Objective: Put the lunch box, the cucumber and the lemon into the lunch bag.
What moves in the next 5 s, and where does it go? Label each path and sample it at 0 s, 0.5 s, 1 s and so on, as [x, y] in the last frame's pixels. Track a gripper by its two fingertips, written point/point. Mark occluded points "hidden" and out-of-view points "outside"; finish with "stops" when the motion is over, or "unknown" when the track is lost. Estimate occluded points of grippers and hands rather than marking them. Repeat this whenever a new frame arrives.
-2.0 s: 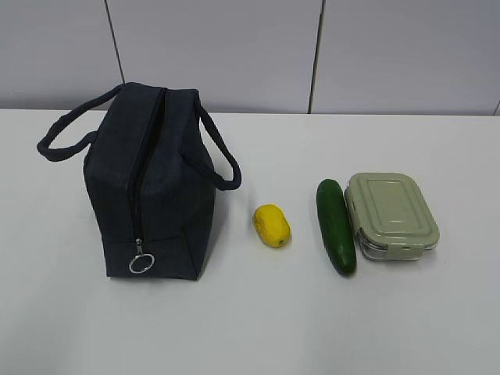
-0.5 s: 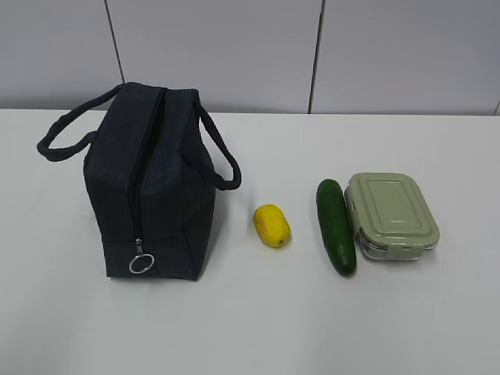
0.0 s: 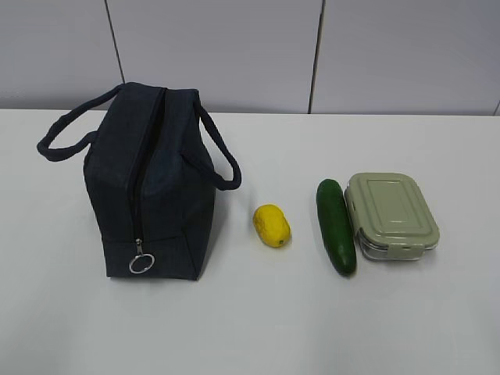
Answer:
lunch box with green lid: [392, 216] [392, 216] [392, 216] [392, 216] [392, 216] [392, 216] [392, 216] [392, 216] [392, 216] [387, 216] [381, 216]
green cucumber: [336, 227] [336, 227] [336, 227] [336, 227] [336, 227] [336, 227] [336, 227] [336, 227] [336, 227] [331, 227] [325, 227]
robot's right gripper: outside [474, 259]/[490, 263] [380, 188]/[392, 201] [434, 151]/[451, 168] [439, 176]/[460, 199] [437, 185]/[453, 208] [435, 187]/[448, 209] [421, 189]/[434, 209] [410, 197]/[424, 215] [395, 204]/[408, 220] [384, 206]/[397, 223]

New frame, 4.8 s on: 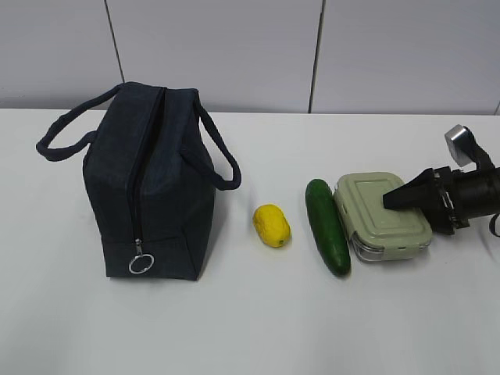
dark navy lunch bag: [148, 181] [148, 181] [148, 181] [148, 181] [148, 181] [148, 181] [148, 181] [148, 182] [144, 183] [136, 179] [126, 172]
lunch box with green lid: [383, 216] [377, 216] [375, 218] [373, 219] [373, 219] [372, 218] [372, 218] [372, 217] [372, 216] [372, 212] [373, 207]
green cucumber: [327, 227] [322, 228] stops
robot's left gripper: outside outside outside outside outside [38, 154]/[56, 151] [76, 119]/[97, 114] [95, 146]/[116, 145] [100, 161]/[109, 161] [92, 120]/[94, 120] [80, 122]/[82, 123]
robot's right gripper: [385, 206]/[397, 222] [385, 206]/[396, 222] [386, 206]/[393, 217] [386, 206]/[393, 217] [385, 204]/[392, 215] [385, 203]/[392, 214] [385, 203]/[392, 214] [385, 202]/[392, 213] [385, 201]/[391, 213] [384, 199]/[391, 211] [384, 195]/[391, 208]

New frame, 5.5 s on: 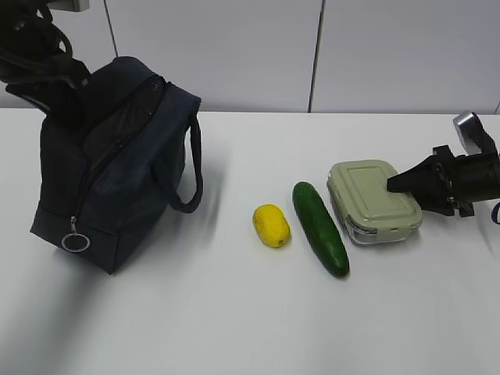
dark navy lunch bag: [116, 164] [116, 167] [113, 170] [119, 167] [128, 161] [137, 155] [153, 148] [152, 141] [146, 151] [167, 165] [167, 168]
lunch box with green lid: [374, 202] [353, 195] [342, 166] [321, 135] [295, 105] [270, 76] [256, 75] [253, 98] [232, 128] [221, 144] [203, 156]
robot's left gripper: [77, 123]/[79, 123] [78, 127]/[80, 128] [80, 133]/[82, 134] [91, 137]/[93, 138] [100, 107]/[103, 108] [104, 109]/[106, 109] [130, 110]/[132, 111] [144, 89]/[146, 90] [152, 89]/[154, 90] [164, 104]/[166, 105] [175, 112]/[177, 112]
robot's right gripper: [388, 187]/[396, 200] [362, 180]/[370, 193] [361, 150]/[370, 163] [319, 119]/[328, 133] [289, 86]/[298, 102] [281, 60]/[290, 77] [269, 50]/[278, 68] [269, 74]/[279, 90] [264, 107]/[274, 122] [230, 117]/[241, 131] [210, 125]/[222, 136]

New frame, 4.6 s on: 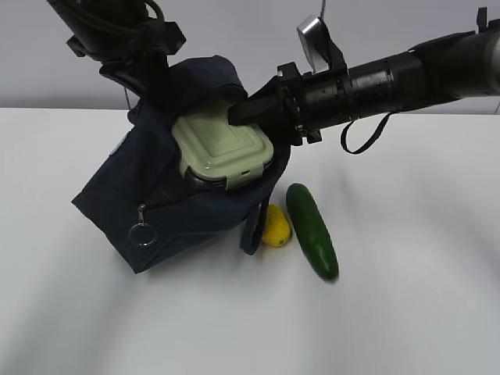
dark navy lunch bag: [180, 170] [162, 167] [166, 162] [159, 168] [159, 170] [160, 170] [155, 168] stops
lunch box with green lid: [221, 145] [196, 161] [190, 153] [179, 170] [176, 174] [175, 175] [170, 177] stops
robot's left gripper: [171, 106]/[173, 107] [175, 112]/[177, 112] [162, 106]/[164, 106] [167, 118]/[169, 118] [166, 118]/[168, 117] [166, 118]/[168, 117] [157, 114]/[159, 114] stops
robot's right gripper: [229, 117]/[239, 131] [199, 128]/[213, 137] [190, 129]/[206, 135] [180, 154]/[197, 158] [179, 158]/[196, 162] [171, 147]/[191, 153] [205, 128]/[223, 136] [270, 147]/[289, 148] [301, 180]/[324, 176] [291, 203]/[315, 198] [290, 218]/[314, 213]

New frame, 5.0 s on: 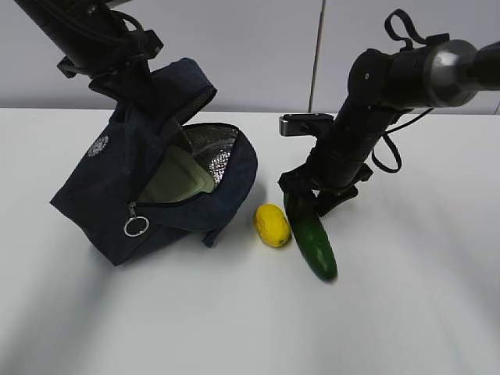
green cucumber: [310, 232] [313, 225] [288, 176] [263, 130] [223, 152] [198, 150] [185, 149] hidden hidden hidden hidden
robot's right gripper: [290, 218]/[314, 213] [293, 218]/[308, 215] [280, 151]/[295, 152] [248, 114]/[261, 122] [206, 134]/[220, 142] [178, 124]/[192, 134] [174, 132]/[187, 141] [163, 123]/[184, 139] [216, 108]/[233, 125] [278, 138]/[299, 141] [271, 179]/[295, 169]

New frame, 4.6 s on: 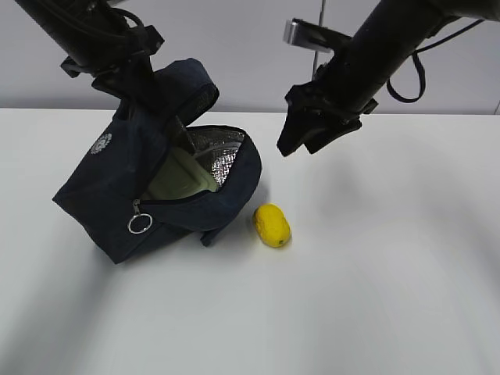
yellow lemon: [272, 226] [272, 226] [272, 226] [272, 226] [272, 228] [284, 225] [286, 175] [269, 130] [227, 141] [200, 152] [183, 166]
robot's right gripper: [281, 151]/[303, 150] [270, 184]/[294, 174] [263, 208]/[286, 197] [260, 222]/[283, 211] [256, 226]/[277, 216] [266, 227]/[281, 220] [288, 163]/[303, 156] [259, 118]/[275, 118] [223, 137]/[239, 139] [195, 140]/[210, 145] [188, 141]/[206, 147]

